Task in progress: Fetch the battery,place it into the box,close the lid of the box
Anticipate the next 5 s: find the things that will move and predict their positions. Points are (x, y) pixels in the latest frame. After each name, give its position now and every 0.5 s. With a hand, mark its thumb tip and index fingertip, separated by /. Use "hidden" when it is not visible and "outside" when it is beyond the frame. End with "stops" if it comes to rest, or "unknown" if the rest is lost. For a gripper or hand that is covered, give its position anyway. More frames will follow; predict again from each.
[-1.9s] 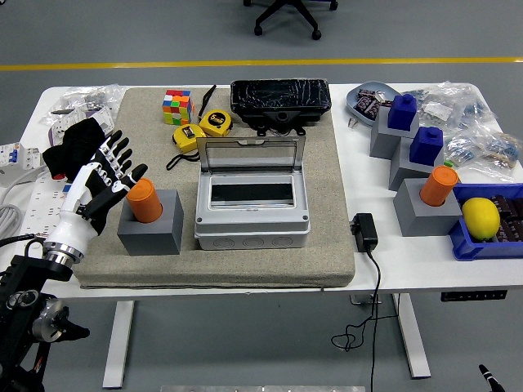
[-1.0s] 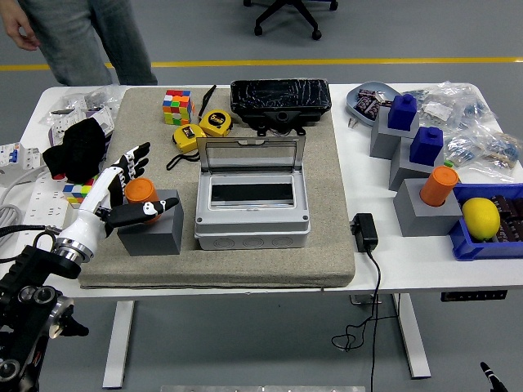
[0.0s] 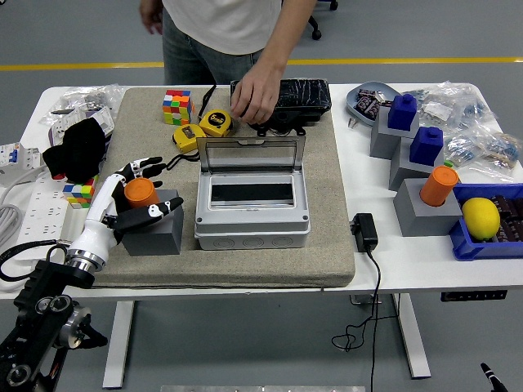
orange cylindrical battery: (145, 200) (145, 200) (145, 200) (144, 200) (143, 200) (141, 202) (140, 201) (139, 200) (135, 194) (135, 179) (163, 169)
left robot hand: (181, 199)/(161, 159) (183, 199)/(162, 161) (182, 198)/(165, 169) (181, 195)/(162, 178) (180, 193)/(160, 184) (180, 192)/(160, 196) (180, 191)/(159, 196) (181, 189)/(158, 193) (179, 182)/(153, 185) (182, 170)/(154, 168) (215, 171)/(185, 156)
right robot hand: (482, 364)/(508, 390) (482, 363)/(508, 390) (484, 361)/(510, 390) (486, 359)/(513, 390) (487, 359)/(513, 390) (488, 360)/(514, 390) (490, 359)/(516, 390) stops
human hand on the left: (162, 26)/(159, 33) outside (201, 18)/(199, 28) outside outside outside outside outside outside outside outside
human hand on the right: (233, 107)/(235, 118) (245, 143)/(243, 163) stops

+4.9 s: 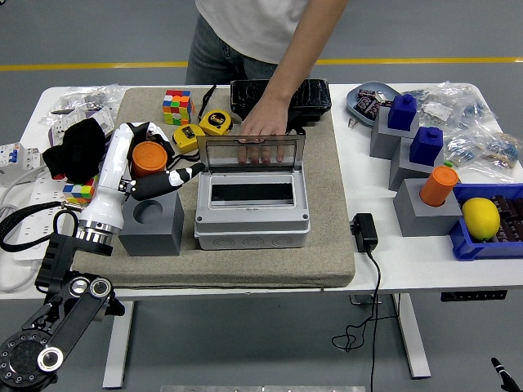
orange cylindrical battery: (152, 167) (205, 180) (230, 189) (249, 195) (249, 190) (250, 188) (250, 187) (250, 189) (240, 196) stops
left robot hand: (203, 166)/(173, 154) (259, 194)/(231, 163) (280, 206)/(257, 170) (297, 214)/(277, 174) (298, 205)/(275, 169) (300, 203)/(276, 167) (301, 201)/(276, 166) (300, 205)/(277, 171) (303, 207)/(284, 175) (310, 200)/(289, 164) (308, 183)/(285, 139)
human hand on the left: outside (175, 29)/(190, 27) (189, 22)/(193, 27) (200, 16)/(196, 26) stops
human hand on the right: (242, 142)/(242, 163) (243, 142)/(243, 162) (243, 142)/(243, 162) (243, 142)/(243, 162) (243, 142)/(243, 162) (243, 142)/(243, 162) (243, 142)/(243, 162) (243, 142)/(243, 162) (243, 141)/(243, 161) (285, 131)/(288, 147) (328, 141)/(333, 153)

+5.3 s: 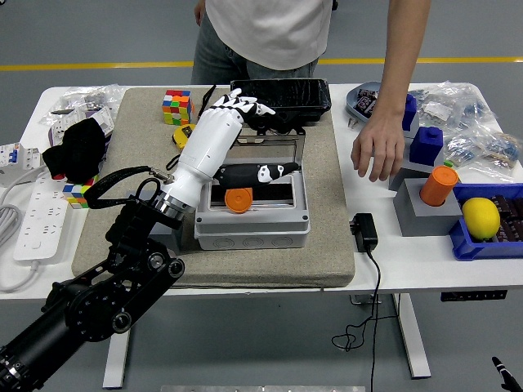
orange cylindrical battery: (239, 198) (241, 199) (269, 200) (269, 200) (269, 200) (273, 200) (282, 199) (284, 198) stops
light grey plastic box: (253, 204) (253, 204) (253, 204) (253, 204) (253, 204) (257, 205) (266, 203) stops
transparent hinged box lid: (251, 154) (251, 154) (251, 154) (251, 154) (252, 157) (256, 163) (266, 174) (269, 180) (269, 186) stops
left robot hand: (298, 166)/(274, 113) (279, 146)/(248, 76) (275, 145)/(244, 91) (270, 151)/(248, 129) (272, 162)/(248, 141) (283, 179)/(255, 149) (294, 206)/(269, 176) (297, 217)/(274, 188) (298, 210)/(275, 182) (266, 157)/(247, 128) (143, 99)/(153, 84)
human hand on the left: (203, 16)/(199, 24) (204, 12)/(202, 20) (205, 14)/(202, 22) (203, 15)/(200, 23) (204, 16)/(201, 24) (202, 16)/(199, 24) (187, 11)/(184, 20) outside outside outside outside
human hand on the right: (355, 167)/(361, 176) (221, 192)/(222, 208) (350, 167)/(356, 177) (239, 140)/(238, 158) (243, 142)/(245, 160) (244, 142)/(249, 158) (245, 138)/(250, 158) (253, 137)/(254, 156) (252, 135)/(256, 157) (112, 67)/(115, 79) outside

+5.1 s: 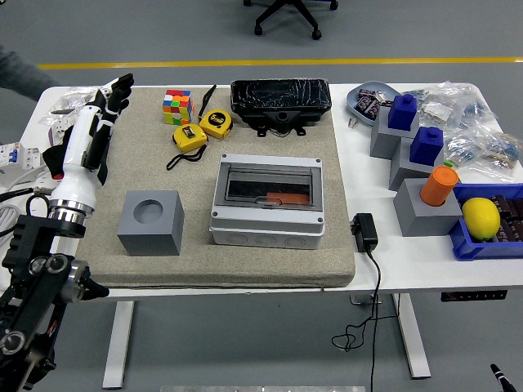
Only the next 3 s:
left robot hand: (114, 87)/(132, 76) (77, 103)/(108, 98) (57, 111)/(95, 112) (50, 106)/(84, 107) (48, 112)/(75, 111) (57, 118)/(67, 120) (71, 127)/(90, 122)
right robot hand: (492, 365)/(518, 390) (495, 370)/(520, 390) (498, 373)/(521, 390) (494, 372)/(520, 390) (492, 376)/(518, 390) (489, 379)/(515, 390) (488, 374)/(514, 390)

